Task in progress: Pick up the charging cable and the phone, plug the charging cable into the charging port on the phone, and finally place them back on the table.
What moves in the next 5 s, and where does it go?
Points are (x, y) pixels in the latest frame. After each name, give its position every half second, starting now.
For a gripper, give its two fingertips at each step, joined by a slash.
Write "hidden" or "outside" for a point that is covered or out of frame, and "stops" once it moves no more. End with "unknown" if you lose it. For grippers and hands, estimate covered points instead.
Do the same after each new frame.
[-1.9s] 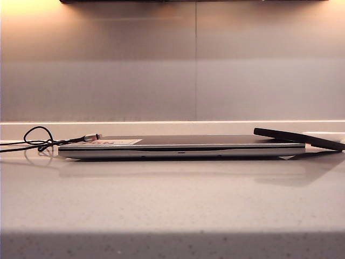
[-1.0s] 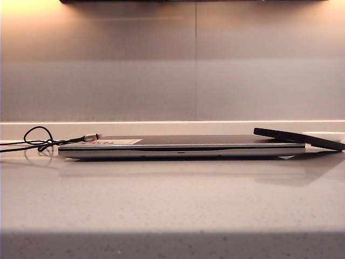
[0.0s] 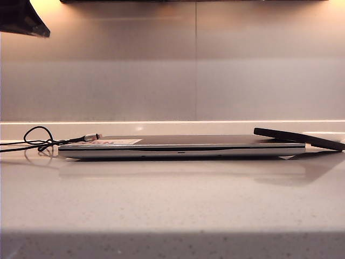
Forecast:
black charging cable: (46, 142) (46, 142) (46, 142) (46, 142) (46, 142) (46, 142) (47, 142) (47, 142) (46, 133) (39, 107) (33, 89)
robot's left gripper: (46, 36)/(48, 36) (43, 71)/(44, 72) (51, 91)/(52, 92) (47, 105)/(58, 119) (51, 122)/(59, 136) (56, 132)/(64, 147) (62, 139)/(70, 154) (76, 140)/(83, 154) (84, 136)/(85, 137) (90, 80)/(91, 81) (87, 51)/(88, 51)

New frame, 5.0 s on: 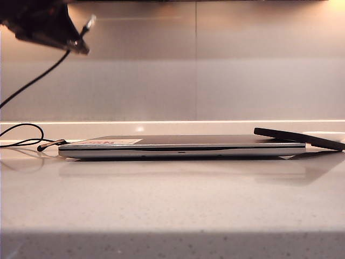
black charging cable: (33, 89) (33, 88) (34, 96) (35, 99) stops
black phone: (300, 139) (300, 139) (300, 139) (300, 139) (300, 139) (299, 138) (295, 137) (290, 136) (284, 132) (284, 126) (319, 108)
robot's left gripper: (87, 51)/(88, 51) (86, 52)/(87, 52) (89, 66)/(91, 66) (90, 71)/(92, 71) stops
robot's right gripper: outside outside (343, 31)/(344, 31) (331, 70)/outside (318, 108)/outside (306, 121)/(337, 156) (297, 120)/(323, 155) (296, 120)/(320, 152) (305, 132)/(310, 139) (305, 124)/(308, 128) (336, 80)/(341, 82)

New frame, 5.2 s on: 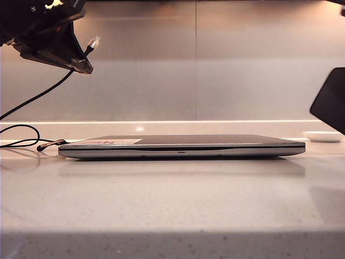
black charging cable: (35, 99) (35, 99) (35, 99) (40, 103) (50, 112) (65, 131) (74, 134) stops
black phone: (333, 101) (330, 118) (333, 130) (299, 94) (252, 58) (199, 50) (185, 55) (175, 60) (171, 64) (170, 64) (169, 62)
robot's left gripper: (91, 71)/(92, 71) (91, 71)/(92, 71) (91, 71)/(92, 71) (92, 71)/(94, 71) (129, 73)/(130, 73) (145, 100)/(147, 99) (168, 99)/(170, 97) stops
robot's right gripper: outside outside outside outside (237, 48)/(240, 50) (197, 45)/(199, 49) (182, 59)/(183, 62) (173, 60)/(174, 64) (167, 64)/(167, 67) (166, 61)/(167, 64) (164, 59)/(165, 63)

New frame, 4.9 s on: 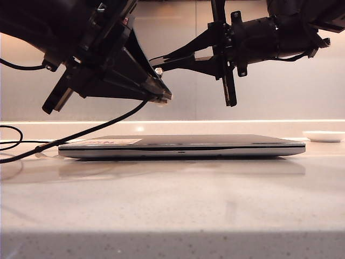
black phone: (169, 63) (168, 57) (168, 54) (169, 53) (168, 49) stops
robot's left gripper: (168, 98)/(170, 96) (169, 98)/(171, 96) (171, 97)/(172, 95) (171, 96)/(173, 94) (172, 93)/(173, 91) (171, 94)/(173, 92) (172, 91)/(174, 89) stops
robot's right gripper: (165, 60)/(166, 63) (160, 57)/(161, 60) (159, 53)/(160, 56) (160, 52)/(161, 56) (160, 47)/(161, 51) (160, 44)/(160, 48) (164, 46)/(165, 50) stops

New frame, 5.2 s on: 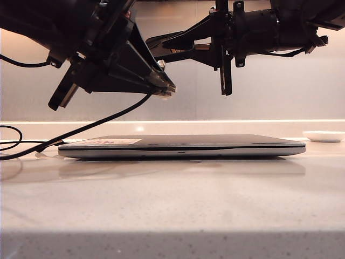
black charging cable: (77, 131) (78, 130) (78, 130) (78, 131) (78, 130) (79, 128) (79, 126) (77, 122) stops
robot's left gripper: (172, 91)/(174, 89) (172, 91)/(174, 89) (174, 88)/(176, 86) (174, 89)/(176, 87) (174, 89)/(176, 87) (175, 84)/(177, 82) (175, 83)/(177, 80) (172, 69)/(174, 66) (170, 75)/(172, 73) (173, 75)/(175, 72) (173, 75)/(175, 72)

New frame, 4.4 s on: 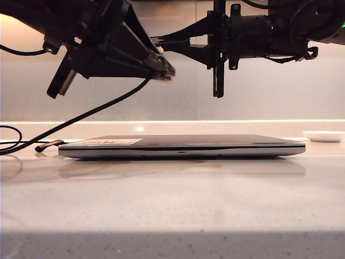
black phone: (168, 44) (171, 43) (172, 43) (172, 43) (172, 42) (171, 37) (169, 38) stops
robot's right gripper: (160, 41)/(160, 45) (164, 39)/(165, 42) (164, 40)/(165, 44) (164, 40)/(164, 44) (164, 40)/(164, 44) (164, 32)/(164, 36) (161, 37)/(161, 41) (161, 38)/(161, 42) (161, 37)/(162, 41) (161, 35)/(161, 39) (157, 34)/(157, 39)

